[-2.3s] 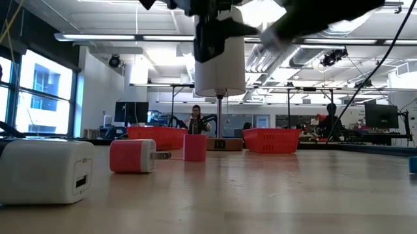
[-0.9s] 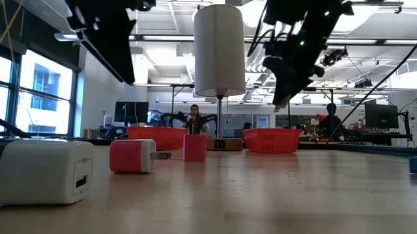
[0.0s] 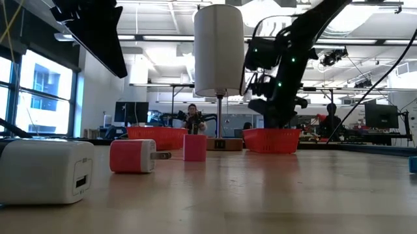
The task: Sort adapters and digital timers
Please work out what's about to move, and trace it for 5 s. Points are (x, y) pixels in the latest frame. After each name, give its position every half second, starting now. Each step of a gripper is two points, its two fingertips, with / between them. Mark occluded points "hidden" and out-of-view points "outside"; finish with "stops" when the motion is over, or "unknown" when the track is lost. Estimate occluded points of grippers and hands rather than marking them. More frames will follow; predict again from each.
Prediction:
robot's left gripper: (121, 72)/(125, 74) (112, 68)/(113, 69) (112, 68)/(112, 69) (112, 68)/(113, 69) (114, 67)/(114, 69) (115, 67)/(116, 68) (115, 66)/(116, 68) (115, 66)/(116, 68) (117, 66)/(118, 67) stops
robot's right gripper: (268, 135)/(273, 134) (268, 139)/(276, 137) (262, 129)/(270, 127) (258, 92)/(264, 94) (257, 82)/(264, 88) (257, 83)/(264, 89) (254, 80)/(262, 88) (254, 80)/(263, 88) (252, 80)/(264, 88) (290, 80)/(291, 79) (352, 28)/(342, 40)

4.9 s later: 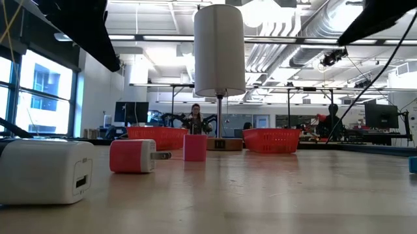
robot's left gripper: (118, 65)/(119, 68) (123, 67)/(126, 70) (129, 70)/(134, 73) (132, 71)/(138, 73) (135, 72)/(141, 75) (136, 72)/(143, 74) (137, 72)/(143, 74) (139, 72)/(146, 73) (145, 76)/(154, 77) stops
robot's right gripper: (345, 34)/(336, 43) (412, 66)/(379, 84) outside outside outside outside outside outside outside outside outside

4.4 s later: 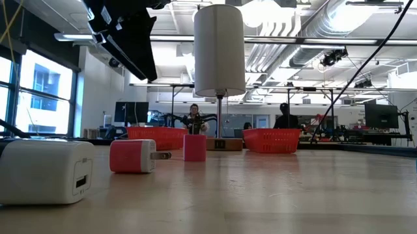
blue digital timer: (416, 166) (416, 165) (415, 165) (398, 146) (354, 126) (317, 77) (292, 54) (293, 45) (294, 46) (295, 46) (296, 40)
robot's left gripper: (145, 77)/(154, 78) (145, 77)/(154, 78) (146, 77)/(155, 77) (163, 69)/(171, 69) (199, 59)/(207, 56) (219, 61)/(224, 61) (243, 48)/(247, 47) (252, 62)/(256, 66) (260, 41)/(261, 52) (271, 30)/(270, 43) (276, 33)/(273, 47)
robot's right gripper: outside outside outside outside (349, 129)/(342, 129) (307, 87)/(305, 89) (270, 55)/(271, 60) (275, 42)/(274, 52) (277, 44)/(275, 54) stops

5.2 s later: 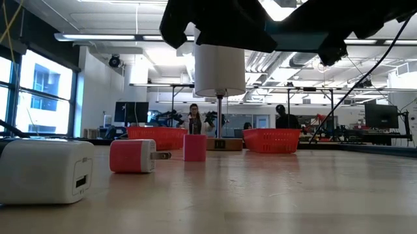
blue digital timer: (296, 36) (293, 35) (292, 32) (282, 50) (246, 137) (246, 165) stops
robot's left gripper: (276, 33)/(272, 48) (282, 22)/(281, 36) (281, 25)/(281, 32) (279, 28)/(278, 33) (278, 28)/(277, 32) (275, 32)/(275, 35) (245, 70)/(243, 74) (225, 81)/(223, 83) (220, 76)/(221, 74) (217, 61)/(217, 56) (216, 58)/(215, 53)
robot's right gripper: (277, 33)/(274, 46) (274, 24)/(271, 41) (275, 21)/(272, 39) (276, 18)/(272, 40) (280, 15)/(272, 46) (283, 25)/(275, 53) (294, 51)/(284, 73) (318, 107)/(297, 118) (321, 118)/(298, 124) (310, 200)/(293, 187) (286, 205)/(276, 187)

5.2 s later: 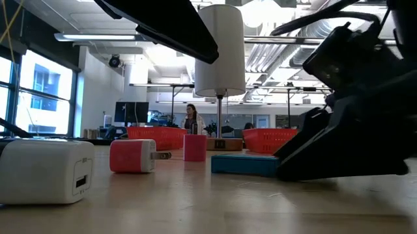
blue digital timer: (246, 165) (225, 162) (219, 160) (228, 127) (232, 108) (228, 112) (231, 80) (229, 57) (227, 51) (228, 50) (231, 50)
robot's left gripper: (215, 57)/(214, 52) (193, 42)/(187, 31) (172, 37)/(161, 25) (153, 57)/(139, 54) (168, 86)/(158, 85) (177, 106)/(158, 111) (198, 61)/(188, 80) (197, 63)/(190, 80) (207, 61)/(204, 76) (219, 52)/(219, 66) (220, 55)/(219, 64)
robot's right gripper: (272, 198)/(267, 183) (239, 188)/(240, 177) (240, 190)/(240, 183) (240, 133)/(240, 132) (244, 111)/(244, 110) (239, 119)/(240, 116) (240, 97)/(243, 97) (234, 54)/(234, 63) (234, 49)/(234, 59) stops

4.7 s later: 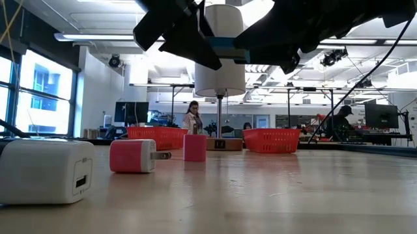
blue digital timer: (228, 50) (232, 50) (236, 49) (231, 53) (207, 66) (180, 72) (164, 62) (157, 70) (164, 91) (164, 106) hidden
robot's left gripper: (220, 52)/(219, 66) (220, 57)/(219, 63) (219, 56)/(219, 59) (219, 57)/(218, 59) (190, 75)/(190, 77) (166, 79)/(165, 82) (152, 55)/(152, 58) (139, 67)/(139, 70) (157, 92)/(159, 93) (154, 104)/(156, 105) (153, 121)/(154, 122)
robot's right gripper: (233, 47)/(234, 59) (234, 45)/(234, 58) (234, 33)/(234, 67) (236, 39)/(235, 69) (241, 51)/(239, 77) (241, 51)/(239, 77) (241, 52)/(240, 77) (240, 57)/(240, 80) stops

